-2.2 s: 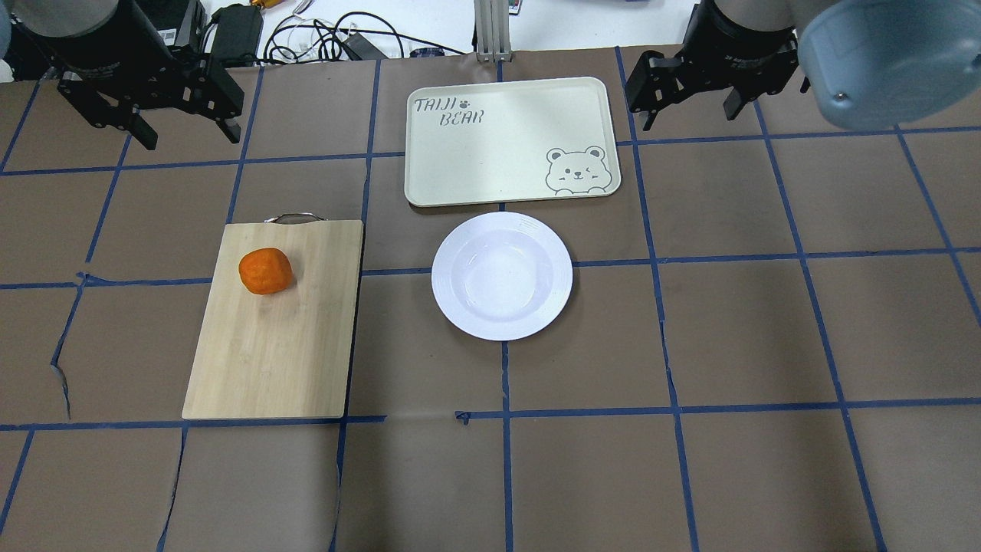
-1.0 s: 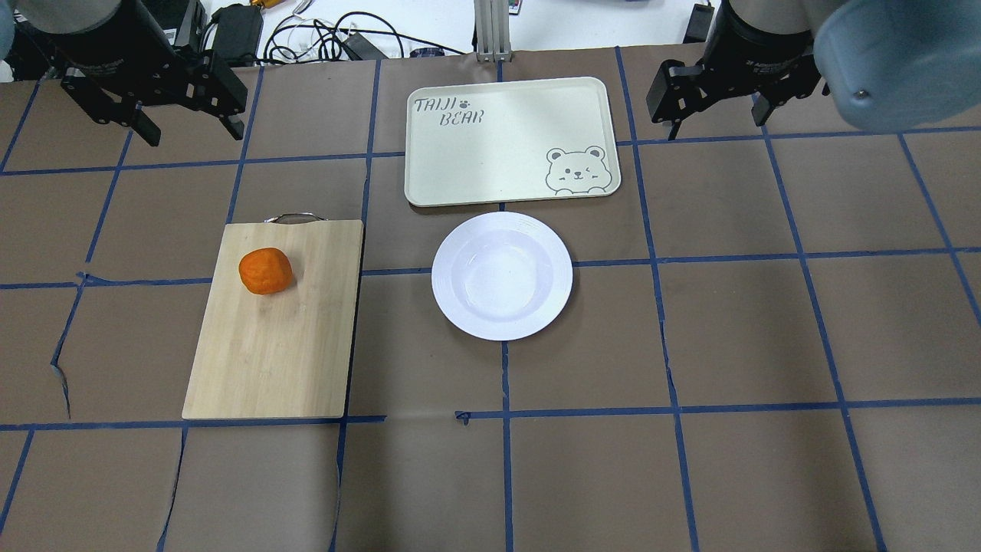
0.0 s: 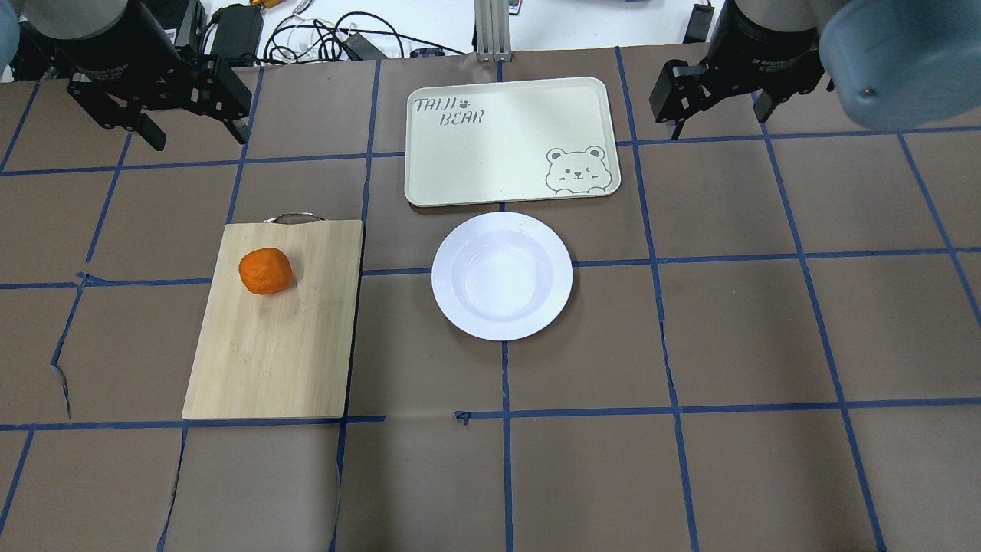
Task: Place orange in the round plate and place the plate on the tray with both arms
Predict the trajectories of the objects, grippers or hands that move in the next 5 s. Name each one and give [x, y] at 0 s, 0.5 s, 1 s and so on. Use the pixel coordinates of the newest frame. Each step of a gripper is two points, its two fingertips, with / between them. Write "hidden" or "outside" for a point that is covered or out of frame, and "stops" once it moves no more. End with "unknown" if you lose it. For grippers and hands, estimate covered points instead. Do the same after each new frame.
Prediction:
orange: [265, 271] [265, 271] [265, 271] [265, 271] [265, 271] [265, 271] [265, 271] [265, 271] [266, 271] [286, 246] [354, 235]
robot's left gripper: [165, 144]/[241, 137] [160, 144]/[236, 136] [165, 149]/[240, 140] [175, 159]/[247, 149] [197, 216]/[262, 205] [212, 259]/[271, 240] [230, 269]/[284, 246] [238, 277]/[291, 256] [243, 280]/[292, 261] [252, 265]/[291, 248] [357, 225]/[393, 201]
robot's right gripper: [673, 133]/[753, 118] [671, 136]/[750, 122] [675, 135]/[754, 121] [685, 134]/[764, 121] [687, 133]/[767, 122] [688, 133]/[767, 122] [694, 132]/[773, 121] stops

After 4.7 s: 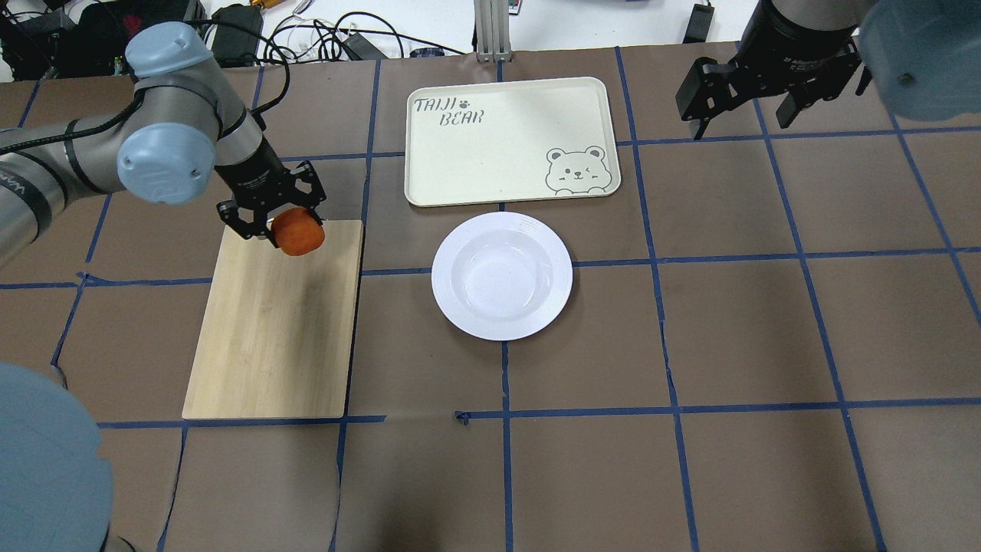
orange: [297, 232] [393, 238] [472, 259] [488, 265] [499, 268] stops
robot's left gripper: [279, 244]/[317, 224] [403, 233]/[438, 207] [454, 272]/[489, 247] [482, 273]/[517, 248] [442, 243]/[492, 215] [310, 193]/[370, 173] [225, 179]/[288, 156] [232, 159]/[300, 148] [228, 182]/[297, 186] [236, 185]/[304, 188] [237, 199]/[304, 203]
robot's right gripper: [697, 132]/[777, 122] [697, 132]/[777, 122] [698, 132]/[778, 122] [698, 132]/[778, 122] [698, 132]/[778, 122] [698, 131]/[778, 121] [658, 131]/[730, 133] [592, 156]/[650, 172] [546, 213]/[596, 227] [539, 243]/[587, 256] [536, 255]/[583, 267]

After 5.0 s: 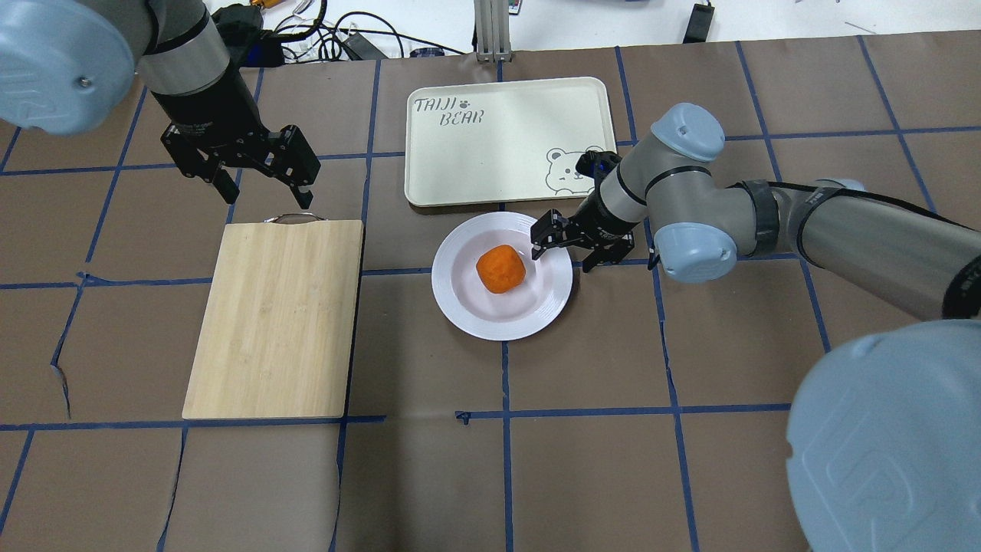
orange: [500, 268] [500, 268] [499, 268] [495, 258] [490, 192] [489, 149] [492, 125] [492, 119] [490, 123] [494, 133] [493, 137]
white round plate: [501, 276] [501, 276] [501, 276] [501, 273] [500, 213] [501, 170] [502, 141] stops
robot's right gripper: [536, 254]/[583, 266] [536, 259]/[579, 269] [534, 268]/[559, 274] [541, 273]/[547, 274] [541, 228]/[545, 230] [542, 151]/[545, 153] [540, 133]/[543, 134] [544, 137]/[553, 142] [553, 101]/[593, 119] [623, 104]/[686, 105] [672, 123]/[748, 113]

